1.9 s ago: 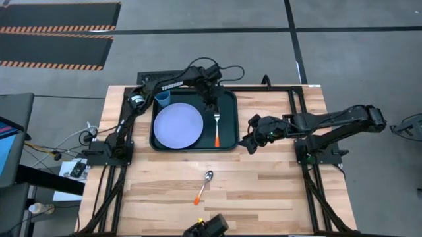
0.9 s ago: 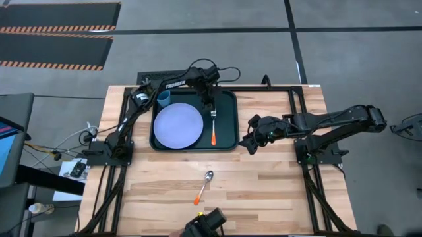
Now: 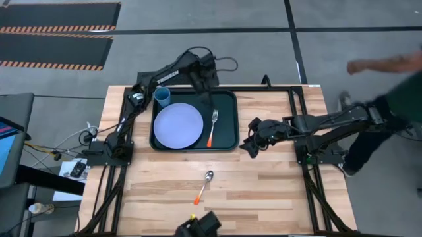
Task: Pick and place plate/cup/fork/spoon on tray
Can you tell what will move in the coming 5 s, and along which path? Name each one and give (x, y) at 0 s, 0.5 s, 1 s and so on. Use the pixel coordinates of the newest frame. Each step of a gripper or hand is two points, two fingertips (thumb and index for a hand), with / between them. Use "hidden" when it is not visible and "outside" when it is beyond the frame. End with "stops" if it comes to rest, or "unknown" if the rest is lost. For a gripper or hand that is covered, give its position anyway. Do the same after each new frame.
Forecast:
spoon with orange handle: (204, 187) (204, 187) (204, 187) (204, 187) (204, 187) (206, 185) (211, 183) (226, 168) (245, 159) stops
passer-by's hand: (350, 65)/(349, 72) (340, 32)/(343, 39) outside outside outside outside outside outside outside outside outside
robot's left gripper: (213, 109)/(213, 110) (200, 149)/(200, 150) (188, 163)/(189, 165) (182, 165)/(183, 167) (181, 167)/(182, 170) (181, 167)/(182, 169) (183, 165)/(184, 167) (199, 144)/(200, 147) (224, 139)/(218, 144) (242, 146)/(235, 151) (244, 153)/(236, 157)
robot's right gripper: (239, 148)/(244, 142) (250, 160)/(254, 152) (232, 168)/(230, 158) (212, 184)/(207, 175) (210, 190)/(204, 182) (212, 187)/(210, 184) (214, 185)/(214, 185) (232, 169)/(232, 168) (244, 163)/(243, 162) (245, 158)/(244, 158) (245, 159)/(244, 158)

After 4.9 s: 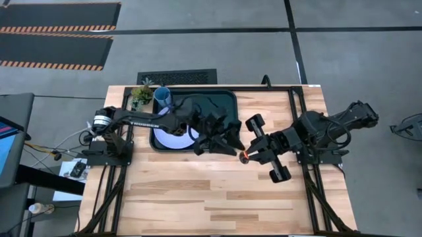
spoon with orange handle: (245, 157) (242, 157) (247, 161) (255, 166) (275, 168) (292, 135) (269, 125) (241, 125) (246, 131) stops
robot's left gripper: (244, 151)/(236, 155) (239, 156)/(231, 161) (242, 157)/(235, 162) (236, 162)/(227, 165) (235, 137)/(224, 138) (242, 136)/(235, 140) (234, 141)/(225, 144) (226, 146)/(217, 147) (231, 139)/(223, 139) (226, 135)/(218, 135) (236, 131)/(231, 130)
robot's right gripper: (245, 159)/(244, 158) (242, 159)/(241, 158) (249, 164)/(248, 163) (253, 167)/(252, 166) (276, 172)/(276, 171) (297, 138)/(296, 136) (245, 122)/(244, 121) (242, 128)/(240, 126) (246, 133)/(245, 132) (247, 137)/(247, 136) (249, 128)/(249, 127)

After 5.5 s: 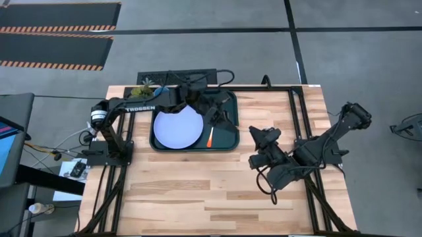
spoon with orange handle: (244, 130) (243, 132) (242, 133) (241, 134) (240, 135) (242, 132) (239, 125) (233, 115) (229, 107) (226, 100) (227, 101)
robot's left gripper: (238, 129)/(237, 130) (233, 112)/(232, 111) (234, 130)/(233, 130) (233, 136)/(233, 137) (232, 140)/(232, 140) (232, 138)/(232, 138) (232, 128)/(232, 128) (223, 118)/(223, 118) (212, 102)/(212, 102) stops
robot's right gripper: (251, 128)/(251, 127) (251, 129)/(251, 128) (246, 130)/(247, 130) (244, 131)/(244, 130) (242, 133)/(243, 132) (242, 135)/(244, 131) (247, 148)/(256, 135) (257, 127)/(264, 121) (251, 117)/(259, 117) (239, 98)/(246, 98) (237, 91)/(243, 92)

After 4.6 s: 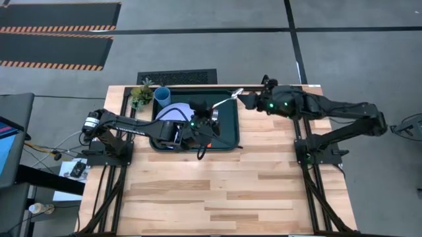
spoon with orange handle: (226, 100) (227, 101) (227, 104) (229, 110) (233, 120) (233, 121) (230, 122) (228, 119) stops
robot's left gripper: (213, 104)/(213, 104) (214, 104)/(214, 104) (215, 105)/(215, 105) (225, 126)/(227, 137) (225, 104)/(228, 110) (224, 94)/(226, 97) (222, 91)/(223, 93) (226, 95)/(226, 96) stops
robot's right gripper: (238, 96)/(245, 96) (235, 92)/(240, 92) (236, 92)/(236, 92) (240, 89)/(241, 89) (239, 102)/(239, 102) (238, 104)/(238, 104) (232, 102)/(232, 101) (228, 101)/(228, 101) (224, 103)/(224, 103) stops

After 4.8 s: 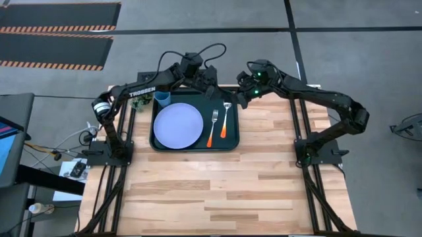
spoon with orange handle: (226, 119) (225, 118) (225, 118) (226, 120) (228, 122) (228, 125) (228, 125) (227, 128) stops
robot's left gripper: (228, 96)/(229, 97) (229, 96)/(229, 96) (230, 95)/(230, 95) (225, 88)/(225, 88) (229, 105)/(229, 105) (229, 108)/(229, 108) (229, 109)/(229, 109) (226, 114)/(227, 115) (228, 101)/(230, 103) (201, 68)/(201, 75) (161, 95)/(160, 103)
robot's right gripper: (224, 102)/(224, 102) (224, 102)/(224, 102) (224, 103)/(224, 101) (231, 101)/(233, 98) (248, 101)/(250, 98) (253, 100)/(256, 97) (253, 100)/(255, 97) (253, 100)/(255, 97) (254, 96)/(256, 93) (270, 92)/(272, 85) (266, 110)/(264, 103)

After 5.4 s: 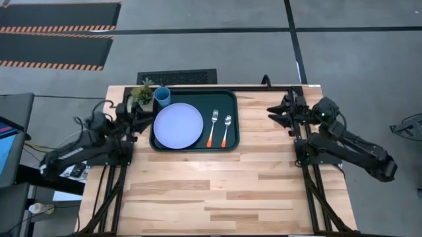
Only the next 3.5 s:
robot's left gripper: (156, 112)/(156, 117) (163, 119)/(163, 123) (163, 122)/(164, 126) (165, 125)/(166, 129) stops
robot's right gripper: (268, 114)/(267, 108) (273, 129)/(270, 123) (271, 139)/(268, 131) (268, 142)/(265, 135) (266, 144)/(264, 137) stops

